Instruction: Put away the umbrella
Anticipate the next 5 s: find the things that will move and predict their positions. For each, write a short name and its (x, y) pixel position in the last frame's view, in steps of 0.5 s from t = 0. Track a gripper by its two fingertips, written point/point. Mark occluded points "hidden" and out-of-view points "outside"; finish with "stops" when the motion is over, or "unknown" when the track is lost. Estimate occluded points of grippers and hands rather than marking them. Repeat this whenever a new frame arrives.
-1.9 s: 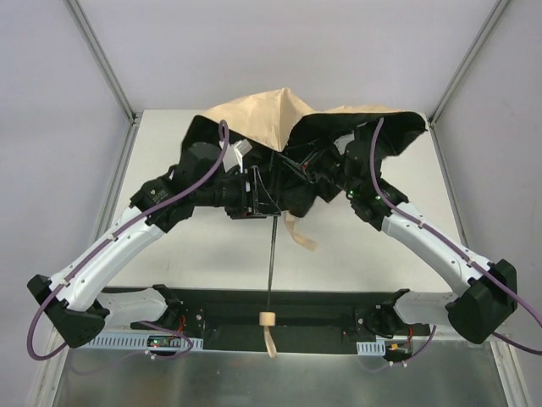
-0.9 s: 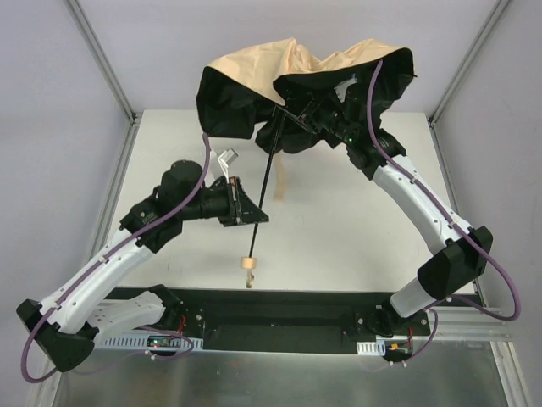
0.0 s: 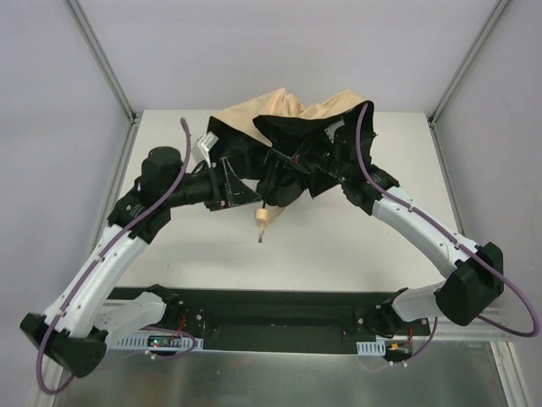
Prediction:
beige and black folding umbrella: (288, 148) (273, 151) (284, 161) (290, 157) (282, 179) (275, 201) (270, 216) (280, 207) (293, 183) (300, 151) (294, 151)
robot's left gripper: (249, 199)/(261, 195) (263, 205)/(272, 201) (269, 189)/(270, 189) (242, 218)/(251, 218) (213, 228)/(229, 226) (247, 189)/(268, 181) (281, 185)/(296, 188) (276, 176)/(277, 177) (256, 146)/(257, 146) (243, 136)/(262, 145) (216, 136)/(237, 138)
robot's right gripper: (273, 147)/(274, 149) (256, 153)/(258, 155) (255, 171)/(256, 172) (273, 159)/(274, 161) (272, 209)/(274, 210) (274, 223)/(276, 224) (279, 227)/(281, 228) (284, 221)/(287, 222) (303, 200)/(305, 200) (294, 162)/(296, 161) (291, 164)/(291, 163)

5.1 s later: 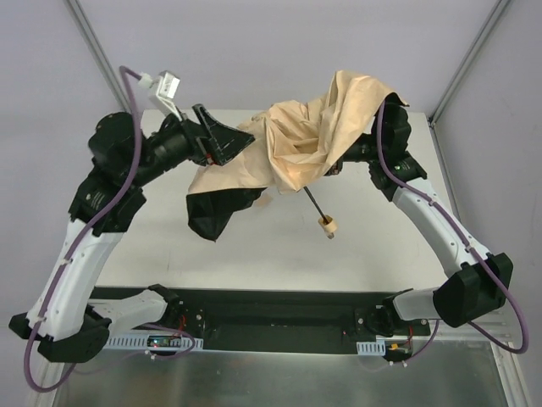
beige and black folding umbrella: (292, 153) (290, 159) (286, 157) (242, 153) (235, 139) (237, 134) (229, 122) (227, 120) (240, 129) (244, 128) (244, 133)
robot's left gripper: (230, 131)/(252, 133) (266, 128)/(276, 129) (275, 121)/(274, 121) (238, 105)/(240, 107) (228, 104)/(233, 109) (227, 101)/(231, 106) (210, 79)/(215, 82) (203, 69)/(206, 70) (222, 88)/(224, 92) (218, 89)/(220, 94) (224, 97)/(225, 103)
robot's right gripper: (291, 168)/(291, 166) (288, 178)/(287, 177) (285, 183)/(284, 179) (300, 197)/(314, 193) (328, 147)/(333, 159) (301, 124)/(304, 133) (254, 134)/(254, 134) (208, 166)/(210, 167) (272, 199)/(279, 182) (264, 172)/(267, 172) (288, 170)/(294, 171)

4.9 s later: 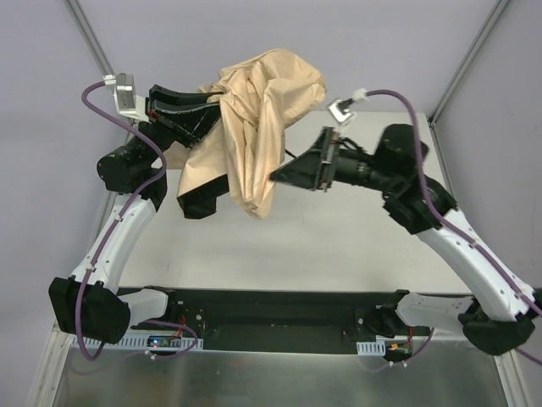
beige and black folding umbrella: (244, 131) (247, 146) (249, 154) (246, 129) (226, 116) (221, 142) (230, 160) (230, 150) (235, 126) (234, 120) (223, 120)
robot's left gripper: (222, 95)/(224, 101) (230, 109)/(231, 116) (233, 119)/(234, 127) (228, 104)/(230, 112) (211, 75)/(214, 80) (214, 89)/(216, 92) (217, 109)/(218, 107) (200, 93)/(201, 88) (205, 89)/(206, 85) (200, 77)/(201, 74) (186, 92)/(186, 87)
robot's right gripper: (269, 176)/(276, 176) (327, 122)/(329, 134) (318, 93)/(314, 107) (314, 110)/(314, 110) (234, 152)/(234, 152) (213, 174)/(213, 174) (235, 195)/(251, 187) (230, 233)/(249, 205) (267, 204)/(292, 177) (237, 214)/(260, 184) (197, 206)/(226, 178)

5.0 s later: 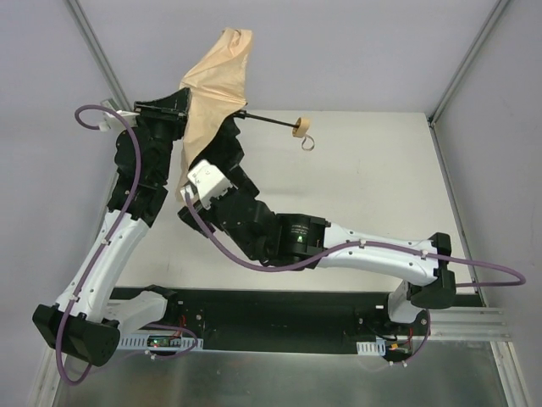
beige and black folding umbrella: (222, 120) (226, 123) (235, 110) (244, 117) (251, 141) (254, 156) (259, 160) (286, 167) (290, 183) (276, 208) (279, 197)
robot's left gripper: (186, 93)/(187, 88) (185, 90)/(184, 86) (195, 72)/(194, 71) (203, 76)/(203, 77) (232, 100)/(231, 102) (235, 112)/(233, 114) (237, 111)/(235, 113) (209, 137)/(217, 140) (222, 181)/(233, 170) (229, 208)/(235, 183) (245, 193)/(254, 169)
robot's right gripper: (198, 202)/(227, 175) (226, 172)/(226, 172) (214, 189)/(230, 175) (193, 178)/(202, 169) (316, 212)/(333, 185) (278, 202)/(290, 199) (259, 192)/(259, 192) (284, 184)/(285, 184) (287, 218)/(287, 218) (284, 226)/(284, 225) (277, 210)/(277, 210)

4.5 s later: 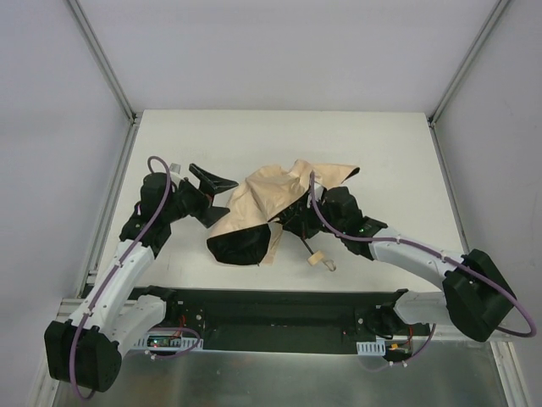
beige and black folding umbrella: (275, 209) (279, 196) (283, 183) (286, 171) (283, 164) (281, 158) (283, 154) (285, 158) (282, 164) (278, 171) (278, 174)
robot's left gripper: (230, 207)/(236, 182) (246, 190)/(254, 167) (260, 171)/(265, 156) (263, 152)/(264, 151) (257, 152)/(257, 153) (254, 151)/(254, 153) (250, 144)/(250, 146) (251, 151)/(251, 153) (252, 152)/(251, 153) (256, 152)/(256, 154) (258, 152)/(258, 153)
robot's right gripper: (284, 225)/(284, 225) (276, 210)/(276, 209) (273, 211)/(273, 211) (272, 217)/(286, 206) (327, 222)/(348, 208) (271, 188)/(276, 182) (251, 190)/(263, 172) (347, 163)/(365, 158) (310, 180)/(310, 180) (229, 182)/(231, 181) (355, 153)/(370, 150)

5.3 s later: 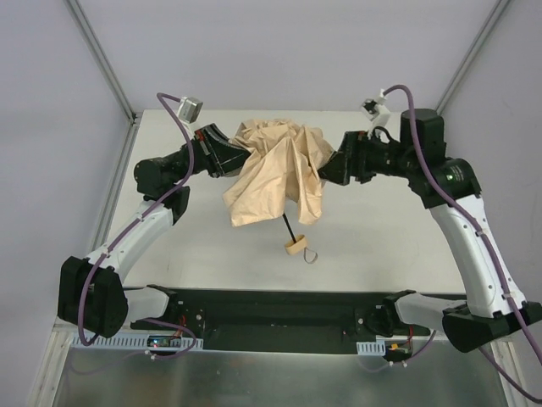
beige and black folding umbrella: (278, 176) (270, 178) (266, 179) (263, 179) (260, 178) (258, 180) (264, 184) (274, 190) (292, 192) (307, 162) (322, 131)
robot's left gripper: (259, 153)/(259, 154) (265, 157)/(264, 158) (269, 159)/(268, 160) (270, 162)/(269, 164) (267, 158)/(266, 159) (267, 157)/(266, 158) (264, 151)/(263, 153) (261, 148)/(260, 154) (236, 146)/(242, 161) (280, 185)/(286, 190) (233, 175)/(250, 178)
robot's right gripper: (317, 173)/(334, 169) (275, 161)/(285, 154) (262, 179)/(273, 159) (254, 186)/(269, 163) (253, 190)/(263, 166) (256, 194)/(258, 173) (245, 181)/(252, 163) (251, 177)/(254, 169) (294, 197)/(300, 193) (292, 183)/(297, 180) (323, 132)/(331, 128)

